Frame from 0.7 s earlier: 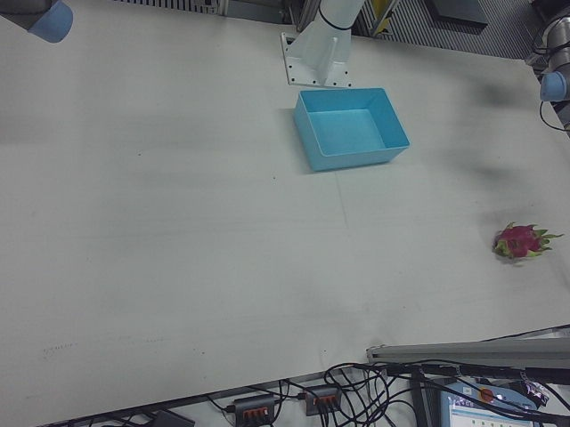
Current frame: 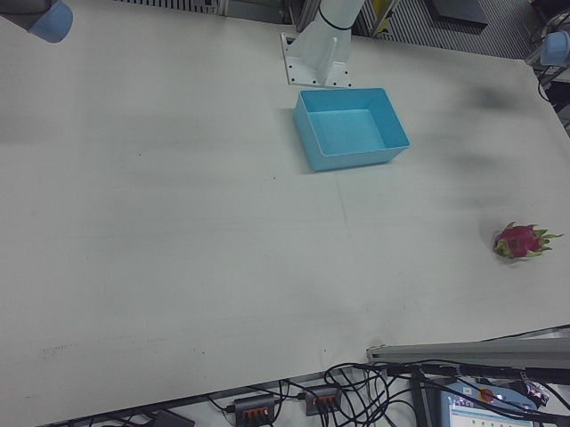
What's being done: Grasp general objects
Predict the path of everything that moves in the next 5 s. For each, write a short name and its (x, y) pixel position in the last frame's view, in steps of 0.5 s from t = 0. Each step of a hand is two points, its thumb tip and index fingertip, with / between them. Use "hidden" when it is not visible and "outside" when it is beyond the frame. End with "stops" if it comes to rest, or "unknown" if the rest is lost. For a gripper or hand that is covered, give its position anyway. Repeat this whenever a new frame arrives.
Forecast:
robot hand: outside outside outside (501, 189)/(559, 250) (506, 203)/(563, 264) (512, 218)/(568, 278) (512, 222)/(565, 282) (508, 219)/(557, 279) (504, 216)/(549, 276) (501, 216)/(545, 277) (499, 218)/(540, 274)

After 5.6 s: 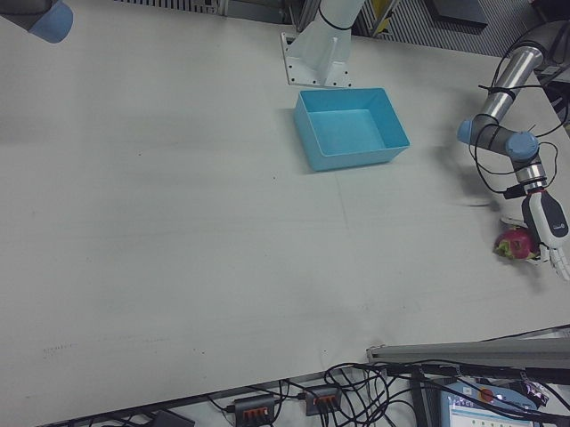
dragon fruit: (520, 245) (538, 242) (556, 239) (552, 221) (542, 198) (531, 176) (478, 143) (415, 107) (384, 89) (376, 82) (368, 75)
robot hand: (501, 219)/(525, 260) (514, 216)/(544, 257) (527, 214)/(562, 254) (532, 194)/(557, 235) (534, 170)/(544, 210) (536, 145)/(531, 186) (486, 118)/(475, 150) (424, 90)/(407, 112) (393, 75)/(374, 92) (386, 68)/(365, 84) (378, 62)/(356, 77)

